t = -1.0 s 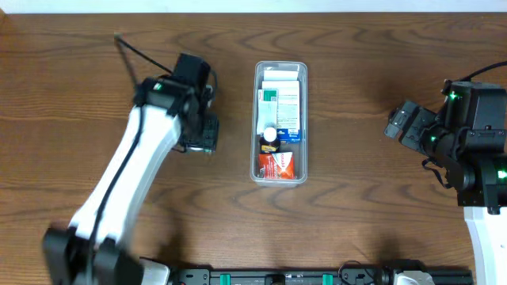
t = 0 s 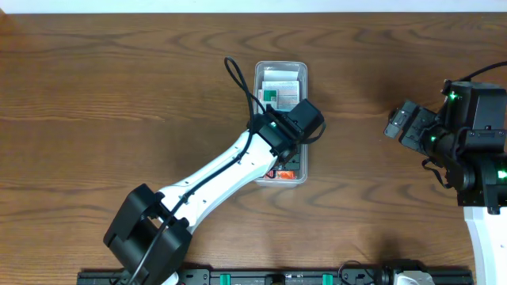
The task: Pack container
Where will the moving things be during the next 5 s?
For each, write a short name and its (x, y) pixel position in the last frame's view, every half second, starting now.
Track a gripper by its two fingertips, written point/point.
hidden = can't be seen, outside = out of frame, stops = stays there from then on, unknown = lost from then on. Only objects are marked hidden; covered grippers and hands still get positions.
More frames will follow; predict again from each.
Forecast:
robot's left gripper: (275, 154)/(299, 155) (273, 156)/(297, 157) (273, 148)/(301, 148) (269, 153)/(299, 154) (261, 146)/(293, 150) (115, 114)/(170, 97) (89, 127)/(143, 105) stops
robot's right gripper: (393, 112)/(434, 133) (393, 112)/(434, 133) (393, 112)/(434, 133) (393, 112)/(434, 133) (393, 112)/(434, 133) (393, 112)/(434, 133) (393, 112)/(434, 133) (403, 115)/(446, 136) (393, 161)/(437, 171) (381, 177)/(421, 185) (376, 182)/(416, 189)

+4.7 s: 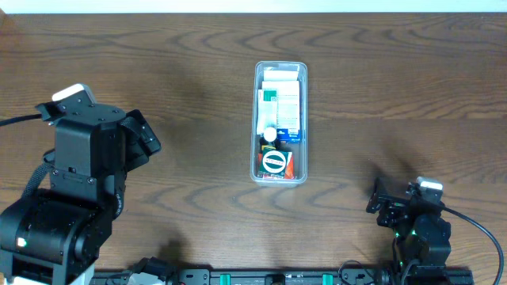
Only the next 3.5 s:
robot's left gripper: (89, 127)/(143, 105) (89, 127)/(143, 105) (89, 127)/(143, 105) (84, 117)/(131, 92) (109, 153)/(150, 136) (126, 179)/(163, 165) stops

